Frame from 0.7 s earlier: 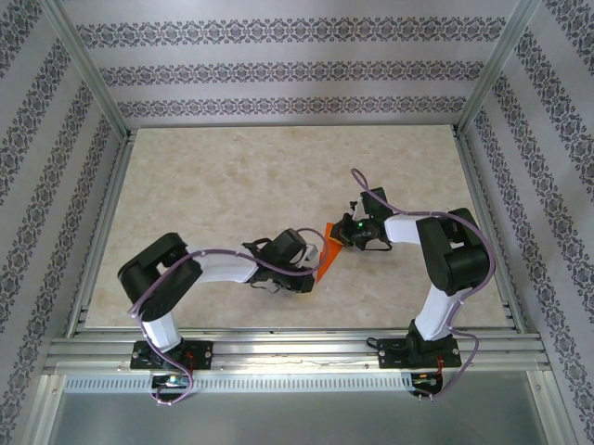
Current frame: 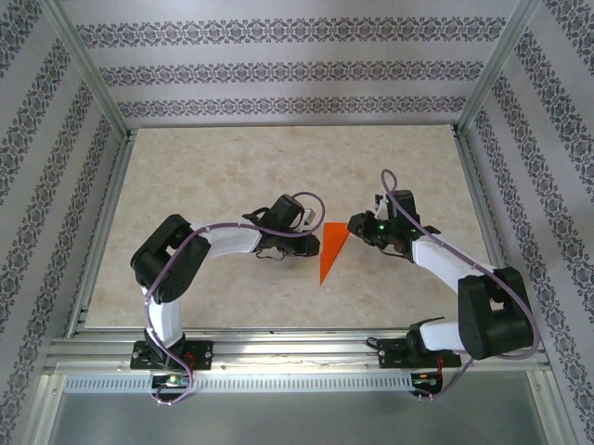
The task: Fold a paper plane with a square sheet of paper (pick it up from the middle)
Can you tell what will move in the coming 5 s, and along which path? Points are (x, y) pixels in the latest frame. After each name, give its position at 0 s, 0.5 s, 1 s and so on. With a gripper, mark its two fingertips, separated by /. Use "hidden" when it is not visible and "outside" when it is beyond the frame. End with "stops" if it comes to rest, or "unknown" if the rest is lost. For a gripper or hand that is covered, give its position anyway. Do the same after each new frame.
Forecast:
robot's left gripper: (313, 251)/(318, 251) (317, 255)/(325, 255) (321, 255)/(328, 254) (323, 256)/(329, 254) (326, 256)/(328, 256) (323, 246)/(323, 246) (318, 250)/(319, 250) (308, 256)/(318, 255) (308, 249)/(320, 248) (313, 248)/(323, 247) (313, 250)/(322, 249)
robot's right gripper: (347, 226)/(351, 229) (342, 241)/(349, 247) (341, 248)/(348, 253) (340, 251)/(344, 255) (338, 251)/(342, 256) (336, 239)/(344, 247) (331, 249)/(333, 251) stops

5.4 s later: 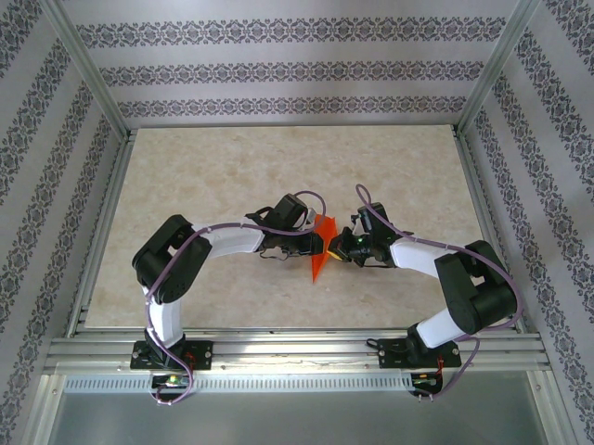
orange folded paper plane: (321, 241) (320, 240) (300, 237) (288, 235) (287, 236) (288, 236) (291, 237) (292, 235) (286, 233) stops
robot's left gripper: (315, 251)/(322, 251) (317, 252)/(320, 252) (299, 248)/(299, 248) (283, 244)/(285, 244) (281, 246)/(285, 246) (281, 245)/(286, 245) (279, 245)/(289, 245) (278, 243)/(291, 243) (278, 242)/(293, 241) (268, 224)/(289, 223) (193, 218)/(227, 212)
robot's right gripper: (327, 250)/(328, 250) (325, 249)/(326, 249) (330, 236)/(336, 242) (335, 239)/(342, 247) (334, 240)/(342, 247) (334, 241)/(341, 249) (333, 241)/(341, 249) (338, 237)/(346, 246) (343, 234)/(351, 243) (368, 212)/(385, 223) (402, 211)/(434, 219)

